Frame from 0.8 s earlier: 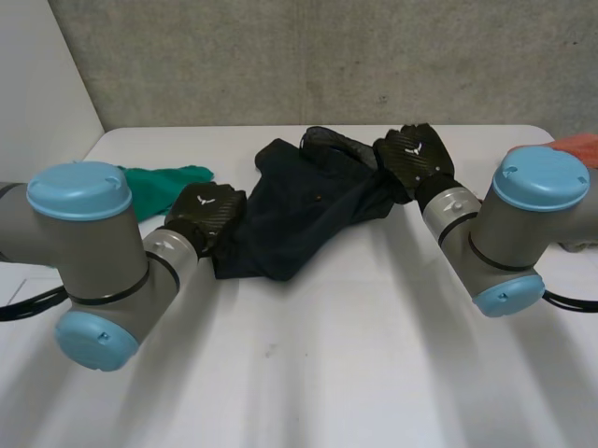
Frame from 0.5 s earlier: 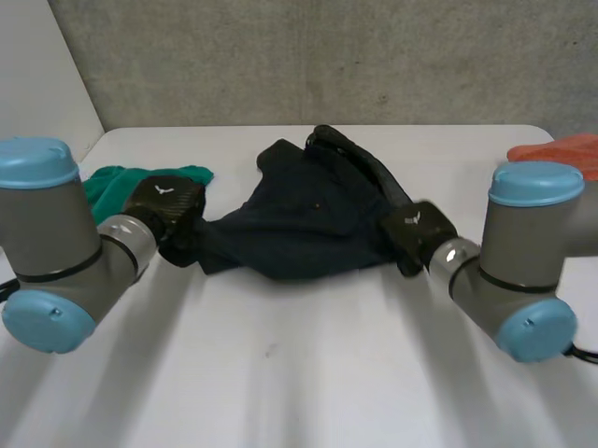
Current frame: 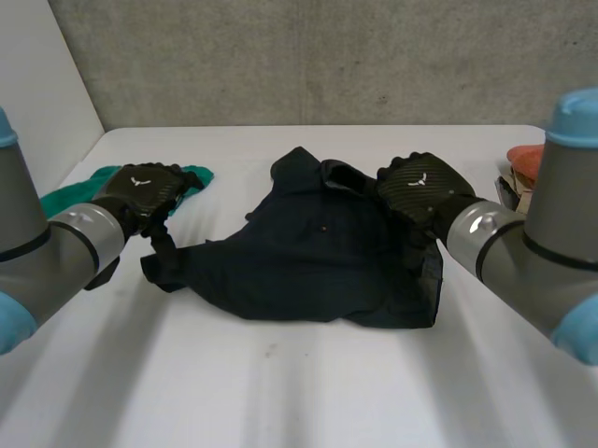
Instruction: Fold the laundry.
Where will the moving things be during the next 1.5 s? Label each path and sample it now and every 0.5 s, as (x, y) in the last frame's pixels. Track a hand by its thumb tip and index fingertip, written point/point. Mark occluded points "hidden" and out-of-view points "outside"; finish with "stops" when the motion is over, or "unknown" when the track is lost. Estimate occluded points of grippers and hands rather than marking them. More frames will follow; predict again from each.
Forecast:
dark navy garment: (310, 252) (306, 252) (305, 243) (312, 229)
left robot hand: (171, 266)/(201, 188) (175, 282)/(192, 248) (174, 221)/(182, 203) (184, 168)/(193, 152)
right robot hand: (408, 264)/(375, 202) (373, 275)/(353, 244) (363, 261)/(345, 244) (353, 197)/(335, 175)

